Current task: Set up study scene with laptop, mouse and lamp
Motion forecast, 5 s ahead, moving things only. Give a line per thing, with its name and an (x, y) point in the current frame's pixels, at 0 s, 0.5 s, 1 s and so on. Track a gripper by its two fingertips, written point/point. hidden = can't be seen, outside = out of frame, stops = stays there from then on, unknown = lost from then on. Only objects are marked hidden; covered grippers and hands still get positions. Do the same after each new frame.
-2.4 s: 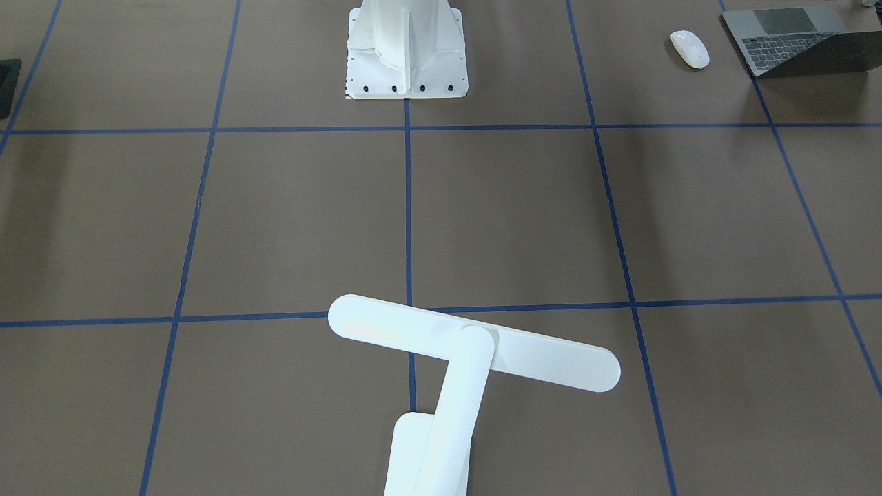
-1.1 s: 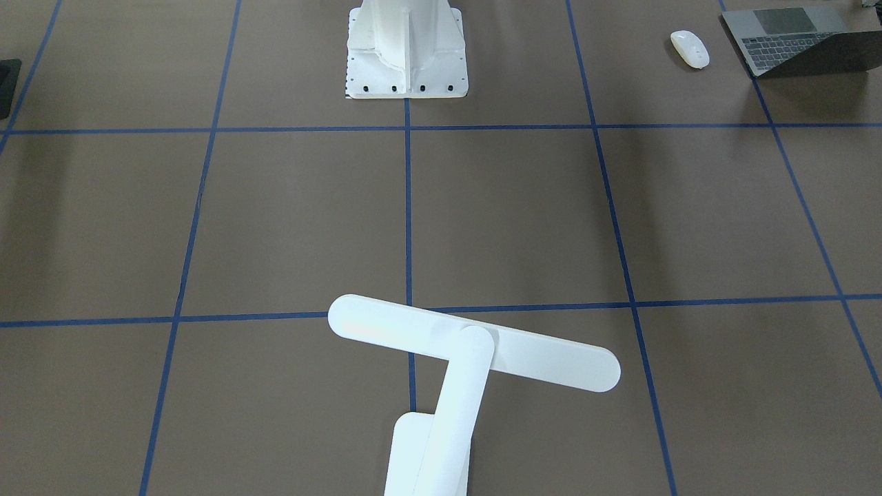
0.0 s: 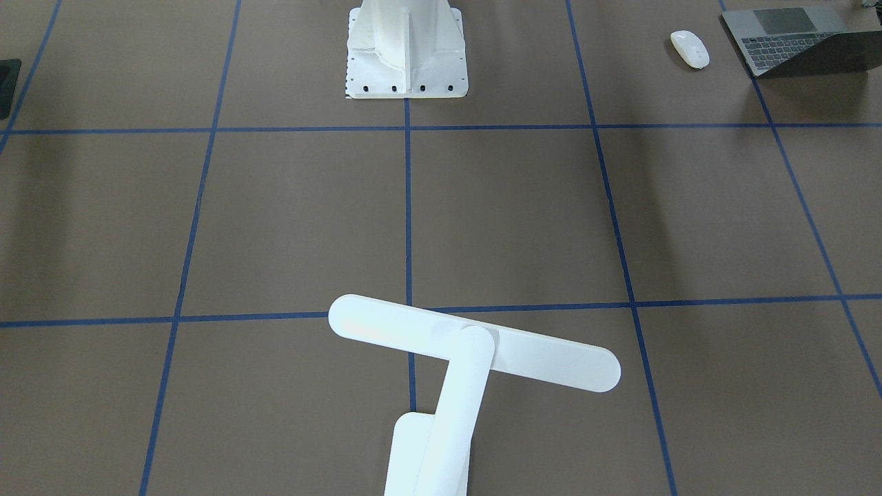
grey laptop: (806, 41) (806, 41) (806, 41) (806, 41) (806, 41) (806, 41) (806, 41) (806, 41) (816, 57) (827, 74) (830, 91)

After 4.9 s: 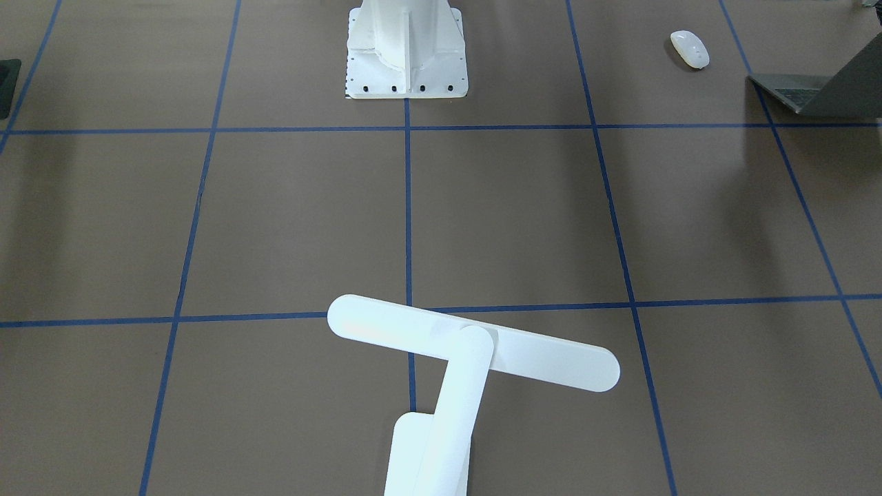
grey laptop: (835, 87) (809, 108) (783, 128) (743, 148) (666, 163) (589, 179) (548, 194) (536, 209) (525, 222) (516, 233) (514, 244)
robot's left gripper: outside outside outside (830, 114)/(830, 117) (709, 129)/(709, 131) (615, 146)/(615, 148) (572, 166)/(572, 168) (561, 197)/(561, 200) (563, 232)/(563, 235) (557, 267)/(557, 270) (556, 289)/(556, 292)

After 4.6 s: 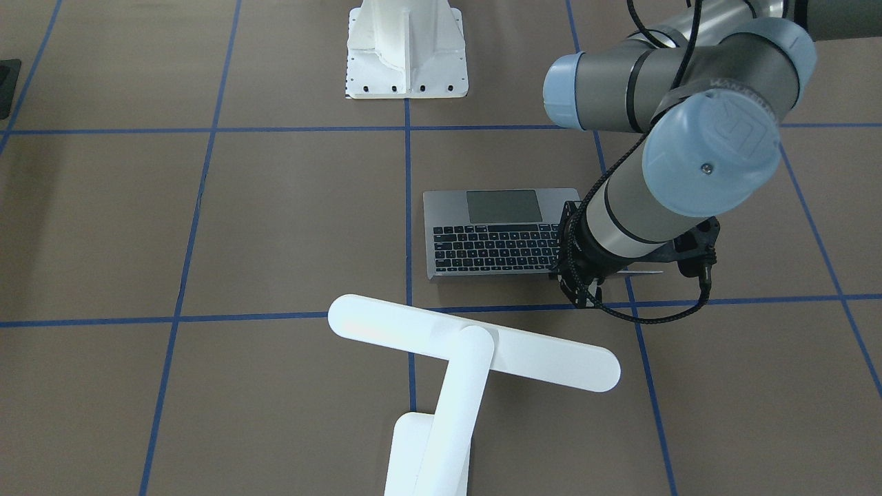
grey laptop: (514, 236) (514, 247) (516, 261) (521, 276) stops
robot's left gripper: (556, 272)/(556, 275) (557, 293)/(557, 296) (559, 307)/(559, 309) (567, 292)/(570, 331) (626, 238)/(630, 296) (680, 177)/(668, 227) (722, 151)/(685, 186) (750, 147)/(698, 165) (757, 143)/(702, 156) (754, 141)/(699, 153) (751, 141)/(695, 153)

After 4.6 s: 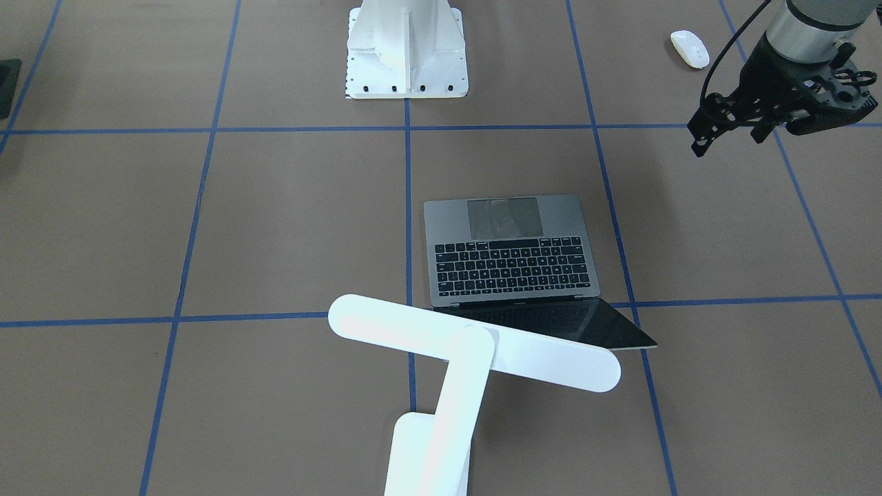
black mouse pad: (7, 87) (9, 84) (10, 81) (15, 82) (23, 85) (35, 100) (69, 131) (141, 151) (230, 164) (255, 187) (280, 210)
robot's left gripper: (754, 140)/(698, 153) (751, 141)/(695, 153) (750, 141)/(695, 153) (748, 141)/(692, 153) (746, 141)/(691, 154) (745, 145)/(691, 159) (745, 150)/(691, 164) (746, 154)/(692, 168) (746, 158)/(692, 173) (746, 164)/(693, 179) (745, 175)/(691, 190)
robot's right gripper: outside outside outside outside outside (5, 73)/(5, 73) (31, 109)/(31, 109) (126, 123)/(126, 123) (220, 136)/(220, 136) (272, 173)/(272, 173) (313, 203)/(313, 203)

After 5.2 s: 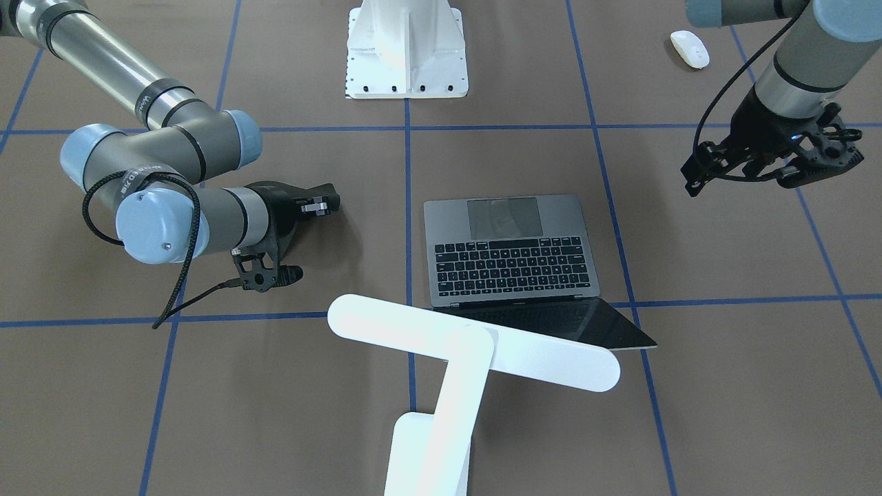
black mouse pad: (288, 218) (301, 222) (313, 226) (318, 228) (323, 231) (328, 233) (325, 230) (324, 229) (322, 228) stops
robot's right gripper: (322, 207)/(322, 207) (340, 226)/(340, 226) (350, 236)/(350, 236) (349, 242)/(349, 242) (350, 245)/(350, 245) (360, 244)/(360, 244) (354, 250)/(354, 250) (351, 252)/(351, 252) (349, 252)/(348, 252) (354, 266)/(323, 247) (375, 268)/(333, 244)

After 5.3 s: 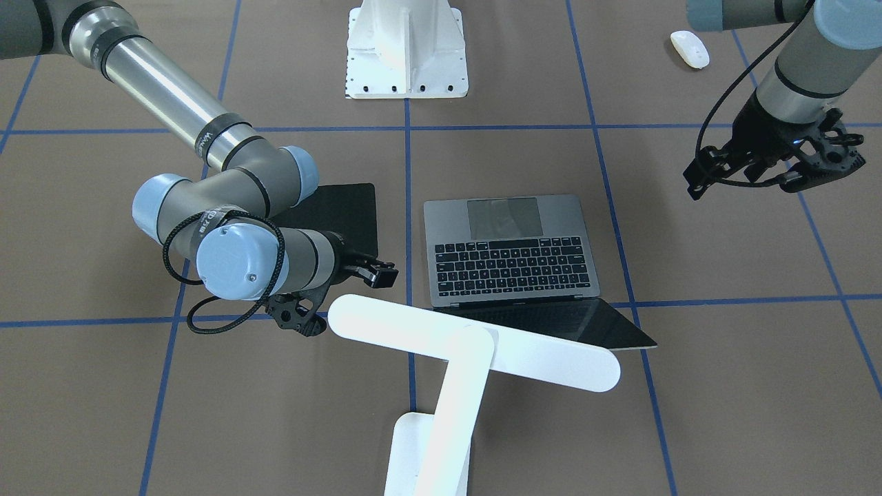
robot's left gripper: (747, 179)/(694, 194) (749, 179)/(696, 194) (769, 169)/(720, 180) (790, 139)/(749, 149) (774, 100)/(738, 111) (752, 72)/(716, 82) (723, 59)/(687, 68) (734, 48)/(699, 54) (739, 46)/(703, 54) (721, 43)/(686, 52) (721, 43)/(685, 50)
robot's right gripper: (389, 268)/(345, 245) (378, 281)/(333, 259) (280, 315)/(235, 292) (150, 332)/(104, 316) (72, 311)/(21, 307) (54, 272)/(2, 277) (55, 255)/(4, 261) (63, 251)/(13, 257) (73, 249)/(23, 256) stops

